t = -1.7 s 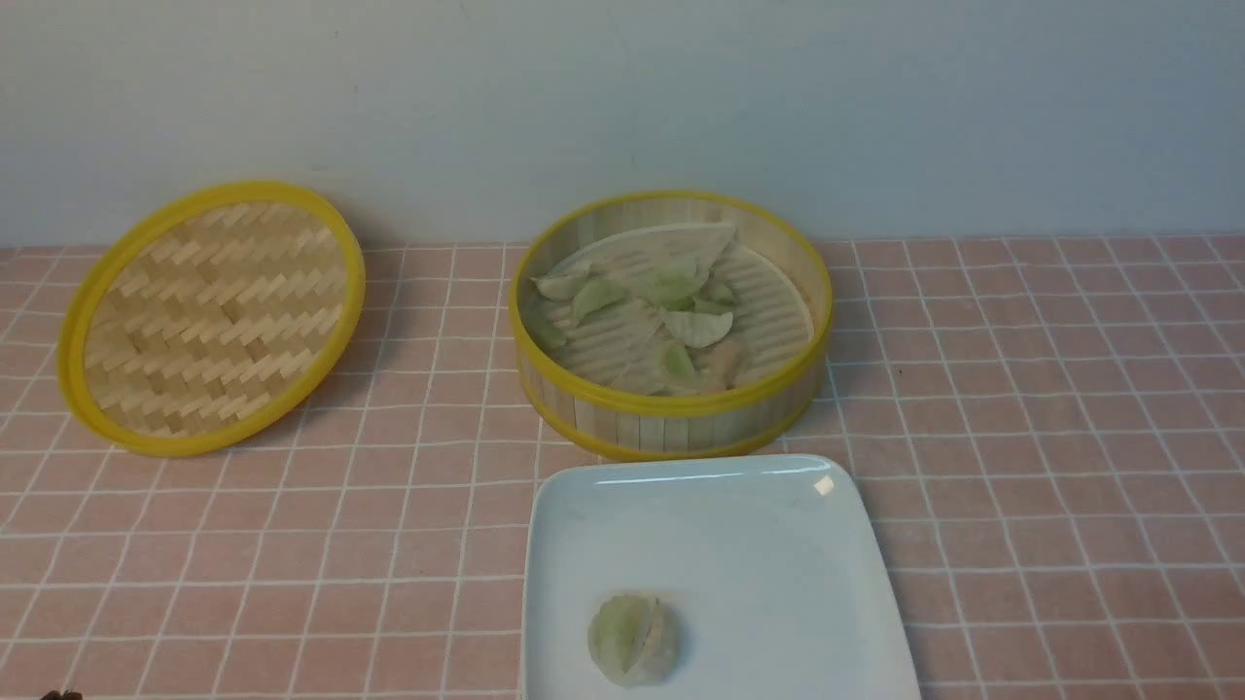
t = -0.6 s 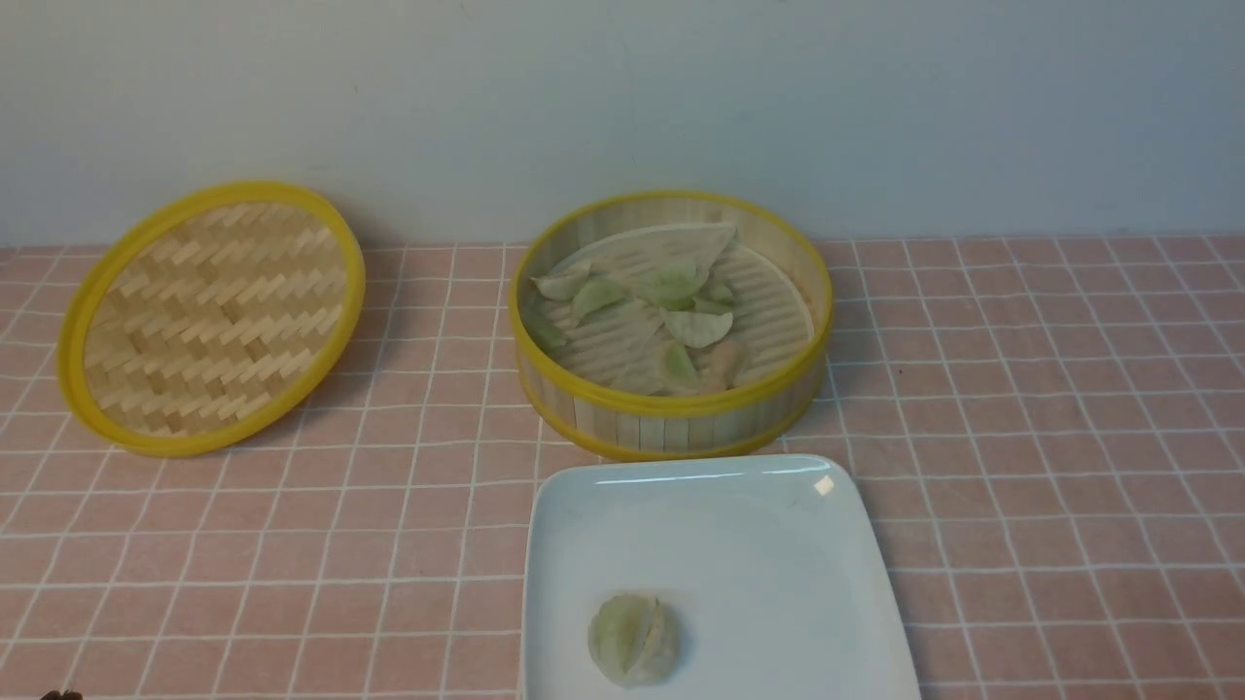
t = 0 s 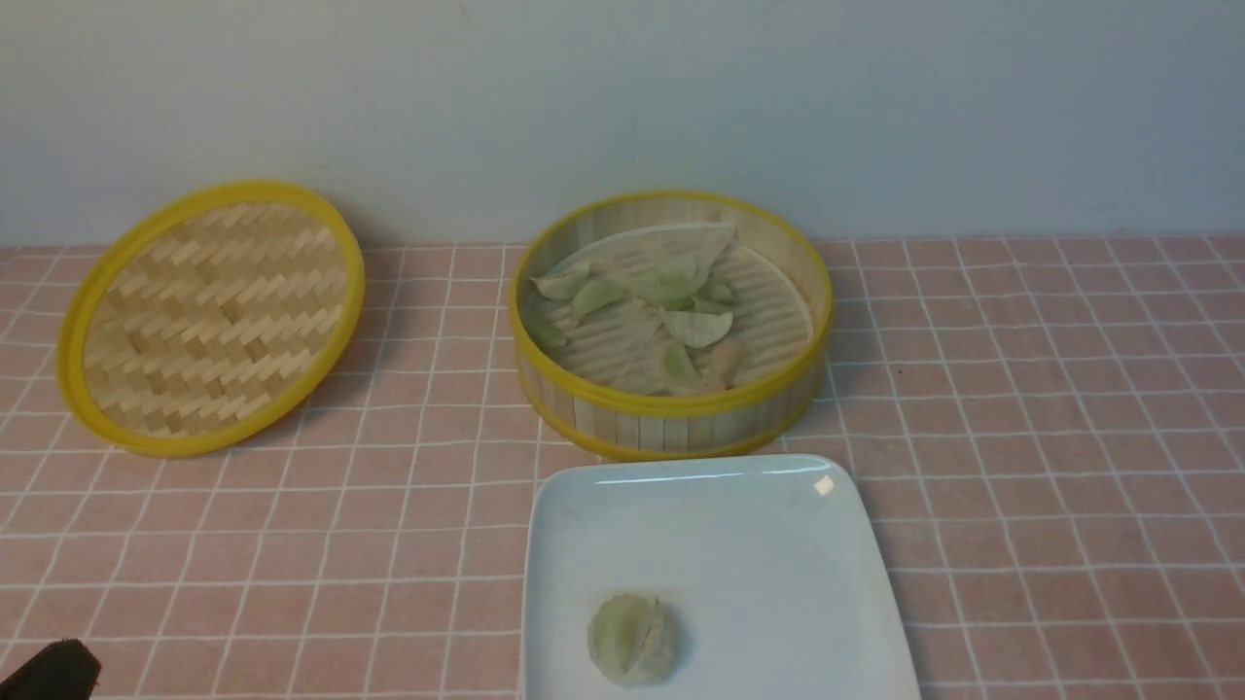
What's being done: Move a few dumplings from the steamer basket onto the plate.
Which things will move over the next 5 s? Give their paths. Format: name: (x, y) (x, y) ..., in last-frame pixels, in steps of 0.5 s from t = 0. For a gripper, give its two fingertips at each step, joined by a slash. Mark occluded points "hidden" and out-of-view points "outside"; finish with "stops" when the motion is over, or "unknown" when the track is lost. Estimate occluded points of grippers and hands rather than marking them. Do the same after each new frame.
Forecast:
green dumpling: (677, 364) (677, 364) (677, 364) (677, 364) (677, 364) (677, 364) hidden hidden (649, 563) (638, 548) (638, 548)
robot's left gripper: (86, 668)/(86, 668) outside (251, 527)/(251, 527) (533, 333)/(533, 333) (643, 330)/(682, 345) (648, 357)/(693, 376) (650, 240)/(687, 254) (611, 510)/(648, 531) (606, 447)/(655, 480) (408, 379)/(408, 379) (275, 415)/(275, 415)
robot's right gripper: outside outside outside (1233, 359)/(1234, 359) (1234, 367)/(1235, 367) (1234, 368)/(1236, 368) (1234, 368)/(1236, 368) (1204, 348)/(1205, 348) (1022, 289)/(1025, 289) (758, 275)/(790, 264) (704, 356)/(734, 342)

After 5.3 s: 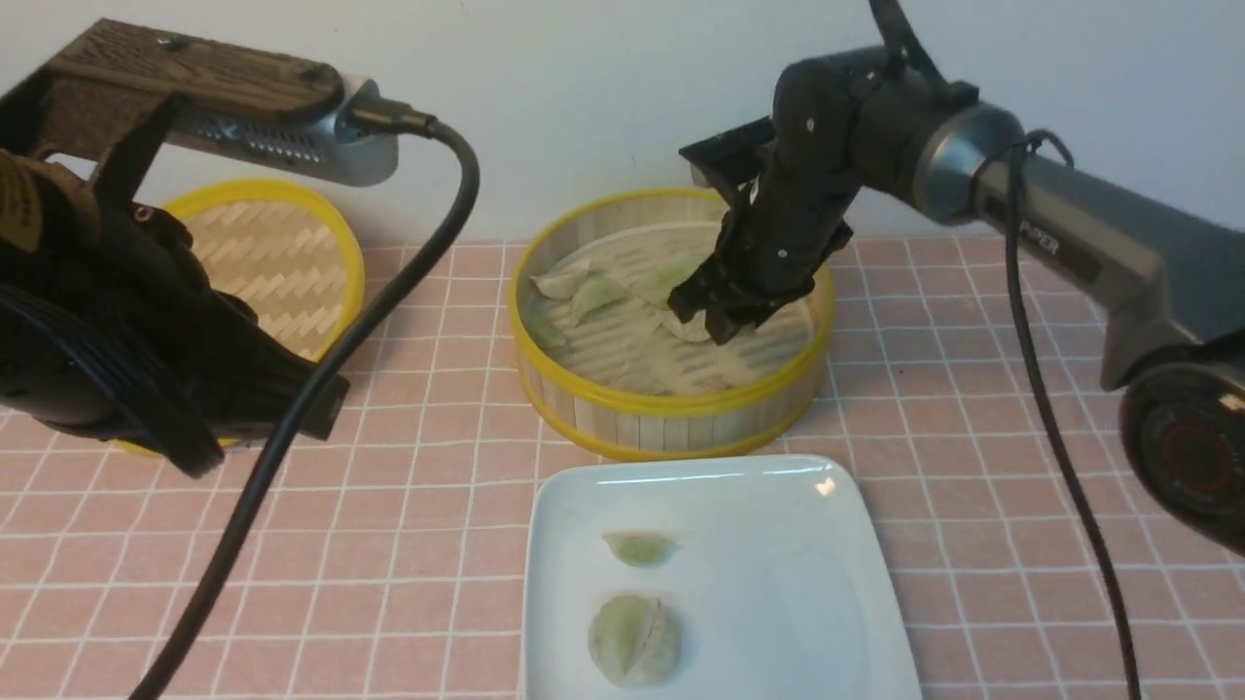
white dumpling: (693, 325) (695, 323) (697, 322) (701, 322) (707, 338) (738, 285) (734, 372) (721, 499) (712, 548) stops
robot's left gripper: (260, 407)/(260, 407) (255, 402)/(255, 402) (261, 394)/(261, 394) (254, 404)/(254, 404) (254, 405)/(254, 405) (254, 405)/(254, 405) (254, 405)/(254, 405) (255, 405)/(255, 405) (280, 369)/(280, 369) (305, 332)/(305, 332) (69, 441)/(69, 441)
robot's right gripper: (719, 331)/(742, 321) (734, 487)/(761, 477) (669, 459)/(746, 432) (673, 311)/(741, 294) (679, 329)/(707, 322) (703, 239)/(730, 233) (745, 510)/(775, 500) (736, 441)/(793, 418) outside outside outside

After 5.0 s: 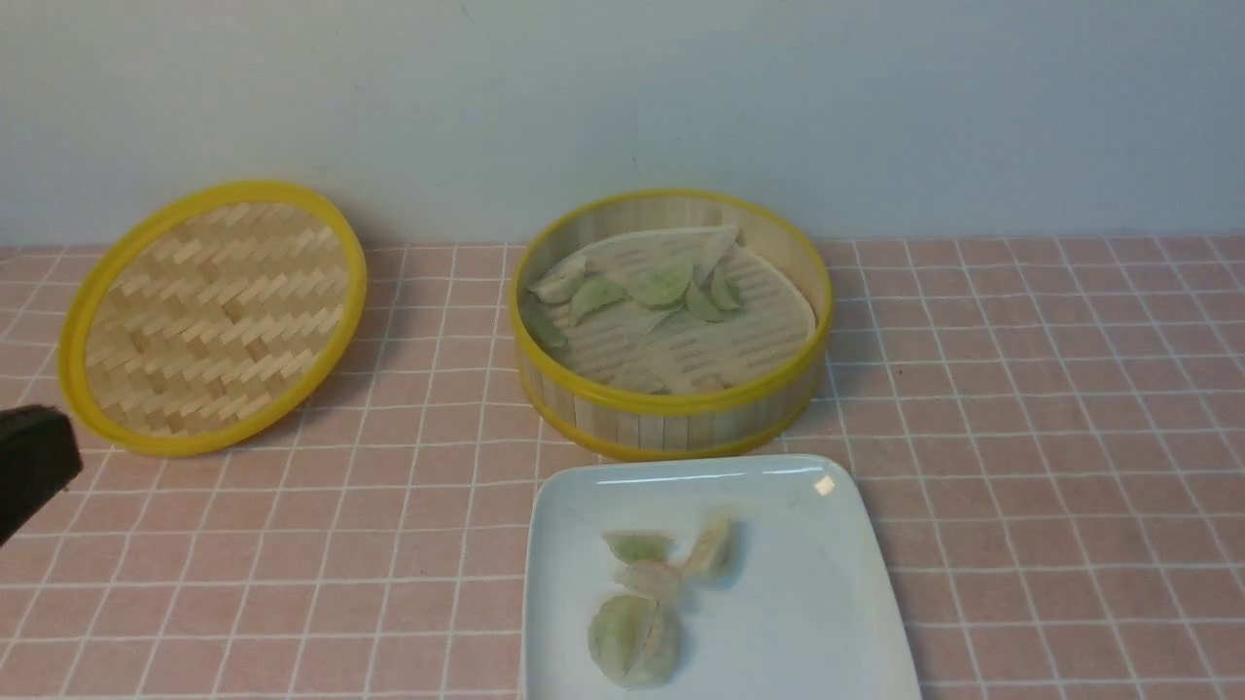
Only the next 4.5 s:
robot's left gripper: (69, 441)/(69, 441) outside (68, 680)/(68, 680) outside stops

